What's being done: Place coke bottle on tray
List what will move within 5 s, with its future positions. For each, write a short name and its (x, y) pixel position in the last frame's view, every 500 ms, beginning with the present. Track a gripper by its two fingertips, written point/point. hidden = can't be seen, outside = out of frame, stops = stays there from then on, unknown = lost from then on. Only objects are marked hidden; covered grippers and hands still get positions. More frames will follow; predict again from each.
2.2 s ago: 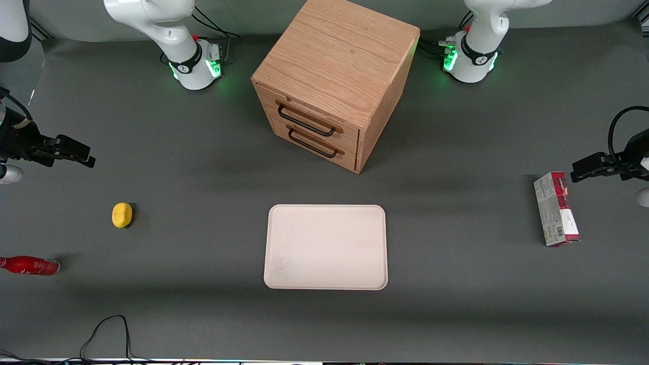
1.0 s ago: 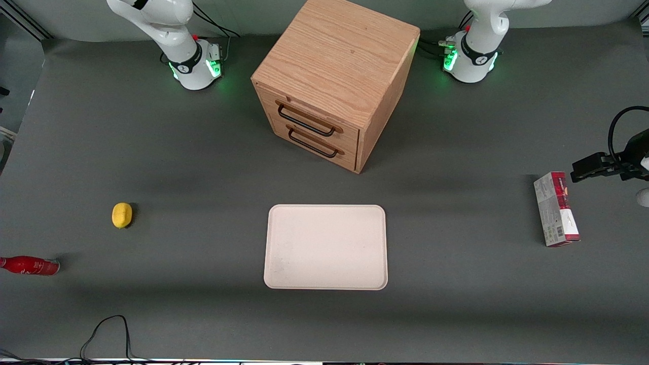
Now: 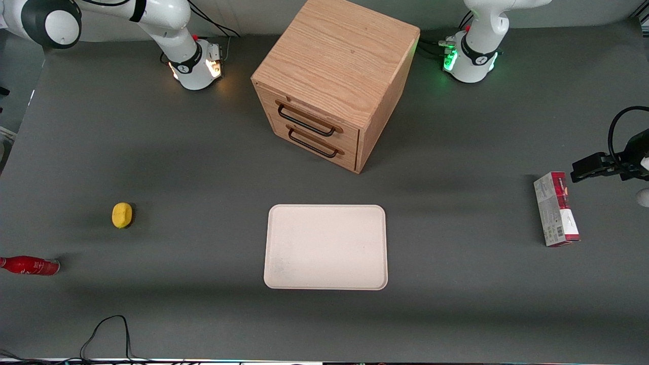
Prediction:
red coke bottle: (29, 266) (29, 266) (29, 266) (29, 266) (29, 266) (29, 266) (29, 266) (29, 266) (29, 266) (28, 265) (28, 253)
gripper: outside outside outside outside outside/(6, 255) outside/(14, 259) outside/(22, 262) outside/(19, 264) outside/(13, 267) (0, 271)/(12, 267) (2, 260)/(13, 256)

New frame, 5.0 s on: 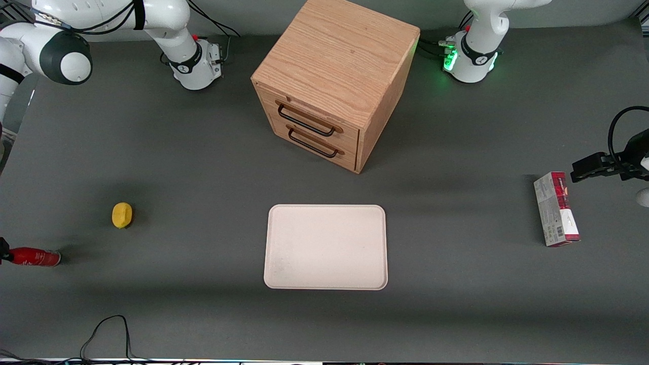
red coke bottle: (30, 257) (2, 217) hidden (25, 174) (104, 177) (232, 183) (262, 221) (279, 242) (281, 248) (284, 254) (284, 254)
gripper: (3, 263)/(14, 259) outside outside outside (67, 173)/(83, 170) (213, 174)/(228, 173) (254, 203)/(268, 202) (271, 247)/(283, 246) (270, 257)/(281, 256) (268, 256)/(287, 255) (252, 244)/(286, 242)

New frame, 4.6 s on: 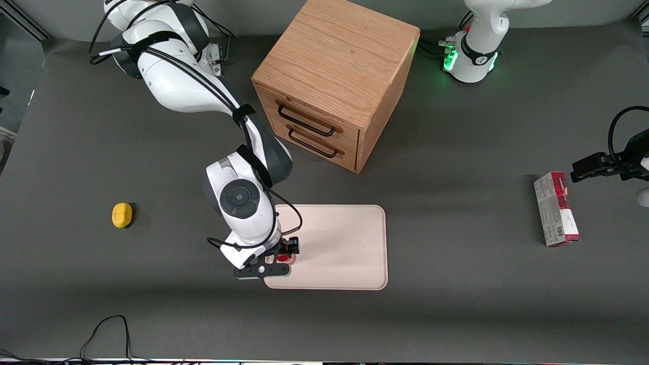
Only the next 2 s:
gripper: (265, 256)/(289, 255) (242, 230)/(278, 229) (188, 178)/(229, 179) (90, 164)/(130, 165) (55, 162)/(94, 164)

